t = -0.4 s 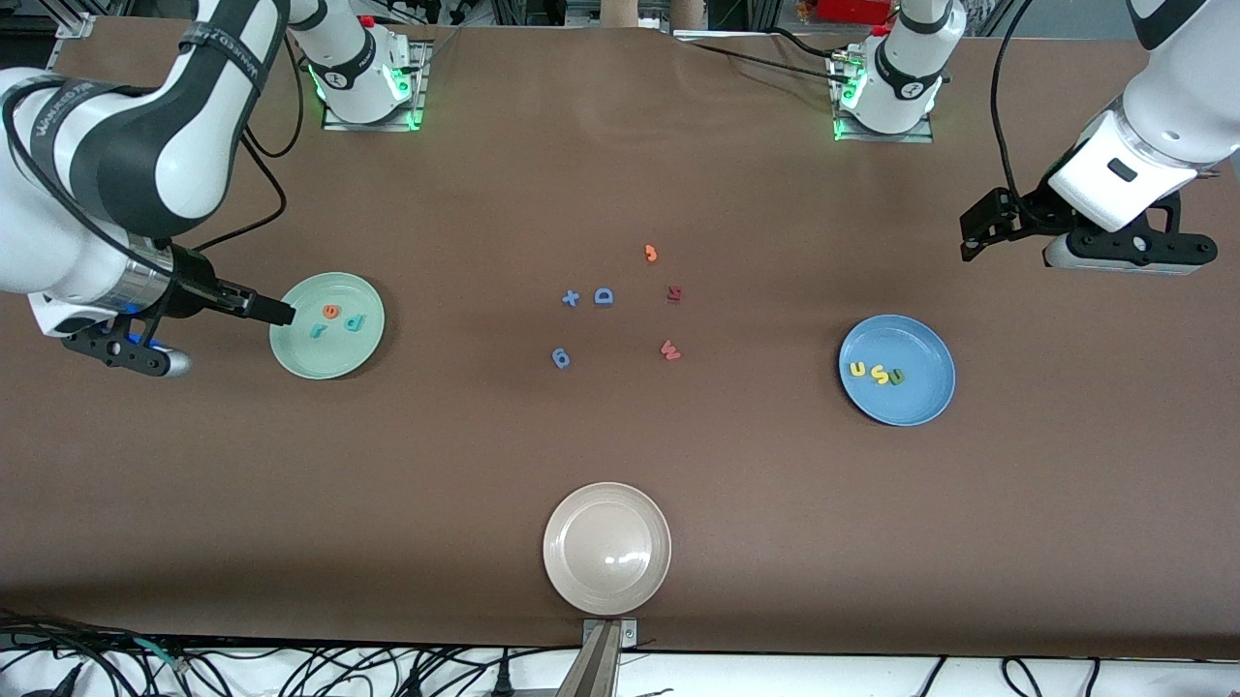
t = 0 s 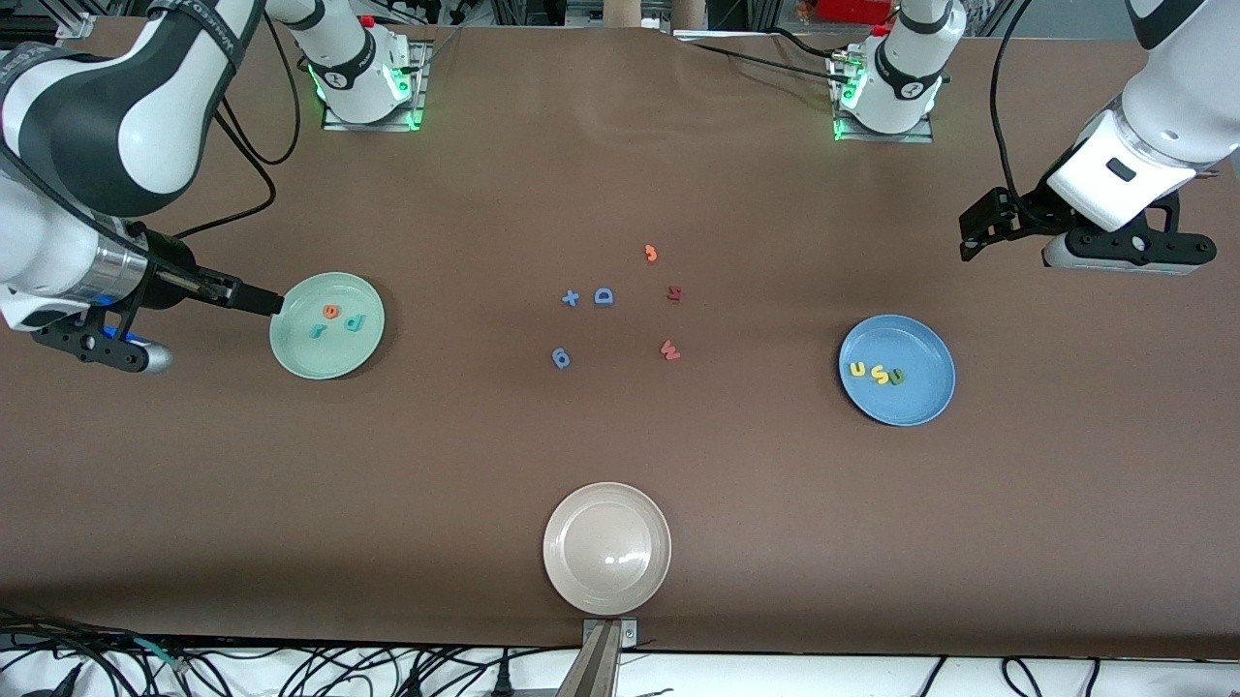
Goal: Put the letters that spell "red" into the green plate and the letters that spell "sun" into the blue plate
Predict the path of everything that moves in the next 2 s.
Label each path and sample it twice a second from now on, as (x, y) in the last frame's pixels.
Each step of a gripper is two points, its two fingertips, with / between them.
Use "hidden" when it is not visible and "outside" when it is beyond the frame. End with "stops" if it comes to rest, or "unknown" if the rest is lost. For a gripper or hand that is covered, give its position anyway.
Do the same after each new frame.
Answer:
robot's right gripper: (218, 285)/(278, 304) (204, 286)/(270, 299) (160, 279)/(234, 286) (113, 284)/(186, 290) (107, 284)/(179, 290)

